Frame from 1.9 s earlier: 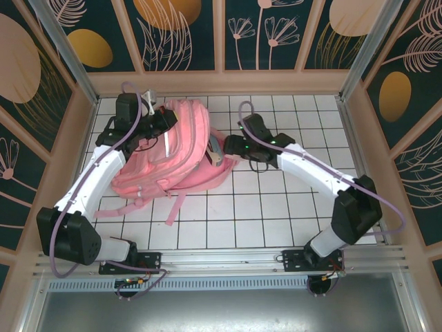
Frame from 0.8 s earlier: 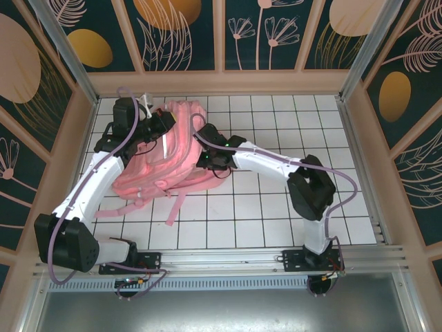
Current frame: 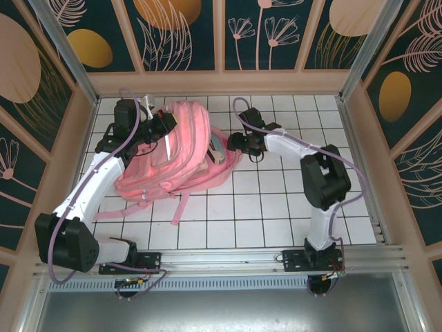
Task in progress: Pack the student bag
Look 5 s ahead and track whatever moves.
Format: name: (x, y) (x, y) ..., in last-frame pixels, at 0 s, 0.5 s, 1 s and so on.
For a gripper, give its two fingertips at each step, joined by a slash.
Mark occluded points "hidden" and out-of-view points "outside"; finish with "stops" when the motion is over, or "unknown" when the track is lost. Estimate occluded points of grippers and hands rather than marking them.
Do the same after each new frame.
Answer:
pink backpack: (174, 153) (175, 154) (195, 149) (176, 150) (175, 151) (175, 151) (178, 152) (210, 152) (213, 152) (215, 152) (219, 151)
small pale pink box: (200, 166) (200, 167) (201, 175) (169, 172) hidden hidden hidden hidden hidden hidden hidden
blue and cream stapler: (215, 150) (218, 151) (229, 168) (199, 176) hidden hidden hidden hidden hidden hidden hidden
robot's left gripper: (175, 120)/(175, 120) (181, 120)/(181, 120) (221, 112)/(221, 112) (203, 126)/(211, 125) (154, 127)/(168, 122) (137, 166)/(147, 160) (145, 164)/(153, 159) (175, 146)/(182, 142) (167, 138)/(177, 133) (154, 151)/(163, 146) (161, 153)/(169, 147)
robot's right gripper: (232, 146)/(247, 150) (237, 151)/(237, 151) (245, 174)/(245, 174) (213, 184)/(214, 184) (219, 167)/(233, 169) (198, 128)/(211, 129) (209, 137)/(209, 137) (257, 150)/(257, 150) (266, 132)/(267, 132) (218, 158)/(225, 158) (254, 144)/(259, 146)

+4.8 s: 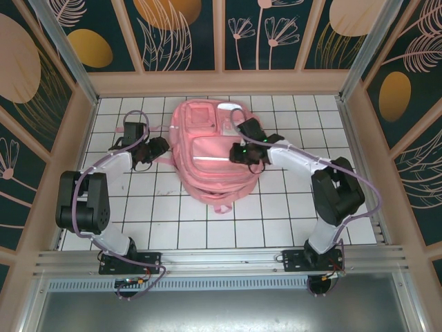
pink backpack: (217, 151) (223, 149) (230, 147) (234, 145) (240, 141) (243, 138) (243, 137) (242, 137) stops
robot's left gripper: (157, 153)/(165, 147) (168, 155)/(176, 148) (180, 158)/(187, 152) (187, 156)/(188, 156) (201, 162)/(201, 162) (202, 161)/(202, 161) (202, 162)/(202, 162) (203, 163)/(203, 163) (202, 162)/(202, 162) (193, 159)/(193, 159) (189, 151)/(189, 151)
robot's right gripper: (234, 157)/(239, 157) (262, 133)/(268, 134) (218, 153)/(229, 153) (199, 180)/(208, 179) (228, 168)/(236, 168) (214, 181)/(221, 181) (216, 178)/(223, 179) (214, 173)/(221, 174) (216, 170)/(217, 170) (223, 173)/(223, 173) (242, 175)/(243, 175)

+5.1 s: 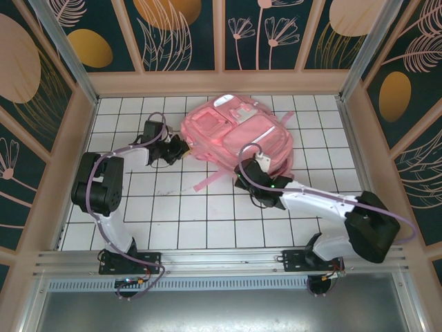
pink backpack: (239, 137) (222, 139) (224, 136) (227, 132) (230, 129) (231, 130) (232, 131) (232, 131) (227, 133) (221, 134) (214, 133)
robot's left gripper: (188, 149)/(188, 149) (165, 150)/(169, 144) (172, 157)/(179, 148) (180, 146)/(189, 136) (193, 146)/(193, 146) (196, 151)/(196, 151) (196, 151)/(196, 151) (196, 151)/(196, 151) (189, 150)/(189, 150) (178, 145)/(178, 145) (157, 160)/(162, 151)
robot's right gripper: (247, 175)/(247, 175) (247, 183)/(248, 184) (246, 175)/(247, 175) (270, 162)/(271, 162) (229, 170)/(237, 171) (220, 174)/(229, 176) (223, 174)/(230, 176) (226, 174)/(227, 174) (242, 180)/(244, 181) (247, 176)/(248, 176) (205, 179)/(207, 179)

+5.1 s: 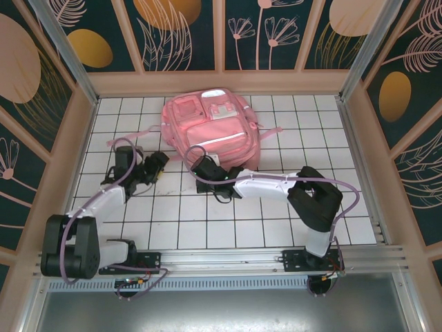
pink backpack: (212, 132) (213, 133) (208, 135) (197, 138) (192, 137) (190, 135) (188, 134) (186, 135) (192, 138) (209, 145) (213, 147)
robot's left gripper: (163, 169)/(168, 159) (192, 171)/(197, 161) (193, 166)/(193, 166) (155, 157)/(155, 157) (151, 168)/(155, 156) (179, 174)/(182, 165) (174, 168)/(174, 168) (169, 166)/(169, 166) (185, 167)/(185, 167) (220, 173)/(228, 162) (164, 145)/(184, 131)
robot's right gripper: (204, 180)/(205, 180) (206, 180)/(207, 180) (219, 177)/(220, 177) (219, 169)/(220, 169) (205, 173)/(206, 173) (196, 176)/(197, 176) (210, 169)/(211, 169) (231, 152)/(232, 152) (240, 148)/(241, 148) (261, 144)/(269, 145) (273, 128)/(297, 134)

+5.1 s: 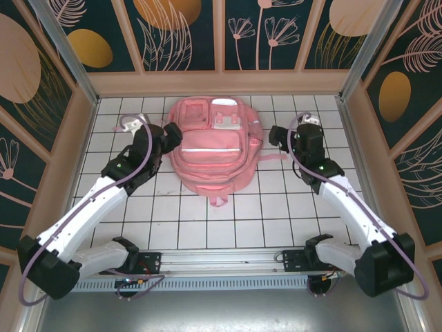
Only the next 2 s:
robot's left gripper: (149, 141)/(172, 128) (109, 165)/(133, 154) (109, 157)/(133, 148) (116, 152)/(140, 147) (116, 152)/(141, 147)
robot's right gripper: (277, 129)/(301, 136) (292, 154)/(317, 158) (303, 149)/(327, 155) (300, 148)/(323, 153) (300, 148)/(323, 153)

